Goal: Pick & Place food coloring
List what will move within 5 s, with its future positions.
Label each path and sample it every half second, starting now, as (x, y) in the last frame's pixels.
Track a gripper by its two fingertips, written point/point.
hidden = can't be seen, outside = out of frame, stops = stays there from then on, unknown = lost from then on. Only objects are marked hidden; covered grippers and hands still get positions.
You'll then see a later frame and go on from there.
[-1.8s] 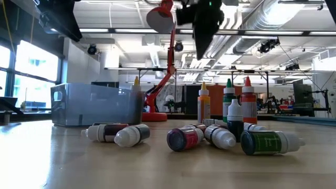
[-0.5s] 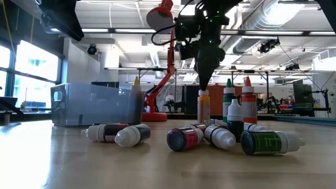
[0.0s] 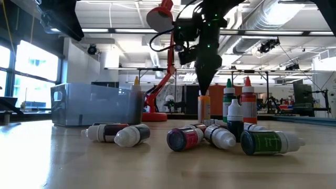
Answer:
orange food coloring bottle: (204, 104) (200, 103) (149, 58) (132, 71) (136, 84) (160, 99) (191, 104) stops
gray translucent plastic bin: (97, 104) (97, 104) (97, 104) (97, 104) (102, 104) (133, 106) (160, 106) stops
dark bottle with yellow nozzle: (136, 102) (136, 102) (136, 102) (136, 102) (141, 101) (163, 101) (187, 100) stops
robot's left gripper: (82, 40)/(85, 36) (83, 39)/(85, 36) (85, 38)/(87, 35) (86, 37)/(89, 33) (78, 59)/(80, 57) (91, 82)/(94, 82) (107, 73)/(110, 70) (93, 65)/(95, 65) (98, 55)/(100, 55) stops
robot's right gripper: (203, 95)/(202, 94) (197, 91)/(197, 91) (154, 45)/(154, 46) (139, 57)/(139, 58) (143, 70)/(143, 71) (164, 82)/(163, 82) (188, 84)/(186, 86) (192, 93)/(188, 94) (195, 83)/(189, 82) (227, 57)/(222, 60) (231, 86)/(226, 87)

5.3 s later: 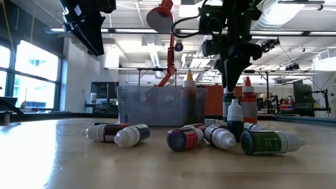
orange food coloring bottle: (193, 104) (193, 104) (186, 102) (169, 106) (156, 118) stops
green-capped food coloring bottle: (229, 103) (212, 91) (197, 89) (186, 92) hidden hidden hidden hidden hidden hidden hidden
robot's left gripper: (100, 55)/(103, 54) (100, 55)/(104, 54) (102, 54)/(106, 53) (102, 54)/(105, 53) (101, 54)/(105, 54) (101, 54)/(105, 54) (101, 55)/(104, 54) (101, 55)/(104, 54) (101, 55)/(104, 54) (118, 49)/(120, 45) (149, 73)/(151, 70)
robot's right gripper: (228, 92)/(224, 92) (222, 90)/(220, 90) (190, 47)/(188, 48) (186, 76)/(185, 77) (185, 91)/(183, 91) (188, 83)/(184, 81) (165, 72)/(159, 74) (165, 99)/(158, 97) (168, 103)/(162, 102) (160, 72)/(154, 72) (202, 3)/(198, 7)

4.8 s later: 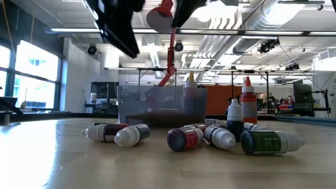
orange food coloring bottle: (156, 118) (156, 118) (156, 118) (155, 118) (154, 118) (153, 118) (152, 118) (148, 91) (150, 71) (155, 59) (158, 55)
gray translucent plastic bin: (162, 106) (162, 106) (162, 106) (158, 106) (152, 106) stops
robot's left gripper: (136, 58)/(139, 55) (154, 92)/(156, 89) (150, 106)/(153, 102) (143, 117)/(147, 113) (146, 109)/(149, 108) (140, 110)/(142, 111) (138, 120)/(140, 121) (139, 94)/(140, 94) (119, 68)/(118, 64) (132, 57)/(136, 51) (135, 50)/(141, 42)
robot's right gripper: (177, 26)/(173, 26) (225, 16)/(222, 22) (232, 40)/(228, 44) (231, 26)/(228, 32) (231, 26)/(228, 32) (233, 23)/(228, 31) (233, 22)/(228, 29) (233, 21)/(228, 29) (231, 24)/(226, 31) (194, 38)/(190, 44) (157, 60)/(158, 56)

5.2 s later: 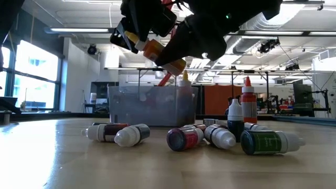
orange food coloring bottle: (159, 54) (163, 61) (167, 69) (167, 51) (165, 38) (162, 27) (159, 16) (158, 9) (156, 2) (157, 5) (148, 35)
robot's left gripper: (135, 50)/(140, 42) (134, 51)/(141, 42) (144, 66)/(147, 58) (135, 54)/(139, 43) outside (129, 28)/(135, 22) (140, 14)/(144, 2) outside outside outside (149, 25)/(152, 21)
robot's right gripper: (156, 62)/(157, 57) (156, 61)/(156, 59) (166, 75)/(165, 74) (168, 67)/(169, 66) (165, 38)/(167, 40) (159, 26)/(161, 29) (156, 16)/(157, 21) outside/(151, 2) outside outside/(152, 3) outside

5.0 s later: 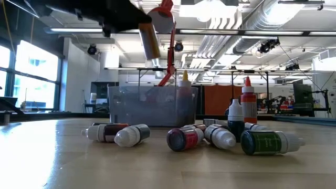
orange food coloring bottle: (148, 35) (169, 74) (182, 97) hidden hidden hidden hidden hidden hidden hidden hidden
red-capped food coloring bottle: (248, 103) (248, 103) (248, 103) (248, 103) (248, 103) (248, 103) (248, 103) (248, 103) (249, 103) (220, 62) (185, 54)
robot's left gripper: (149, 25)/(152, 21) (173, 68)/(177, 65) (190, 85)/(195, 83) (189, 91)/(195, 89) (188, 87)/(196, 85) (192, 49)/(198, 41) (178, 29)/(182, 19) (176, 34)/(180, 25) (176, 34)/(180, 25) (162, 16)/(165, 8) (142, 17)/(146, 11)
robot's right gripper: outside outside outside outside outside (224, 14)/(221, 20) (240, 69)/(241, 69) (243, 94)/(244, 92) (246, 95)/(246, 95) (224, 55)/(224, 58) (183, 40)/(183, 43)

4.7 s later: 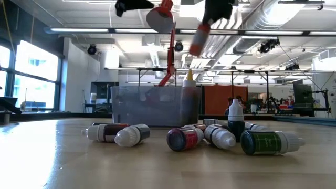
red-capped food coloring bottle: (202, 35) (174, 66) (171, 94) (171, 103) (171, 103) (171, 103) (173, 103) (176, 103) (176, 101) (173, 95) (172, 99)
robot's left gripper: (154, 8)/outside (138, 25)/(141, 19) (128, 31)/(131, 26) (124, 27)/(127, 22) stops
robot's right gripper: (203, 25)/(204, 29) (173, 58)/(174, 59) (171, 84)/(171, 84) (169, 95)/(169, 95) (175, 95)/(175, 95) (177, 92)/(176, 91) (177, 92)/(176, 91) (182, 91)/(180, 90) (183, 91)/(181, 91) (180, 87)/(177, 88) (176, 88)/(172, 89)

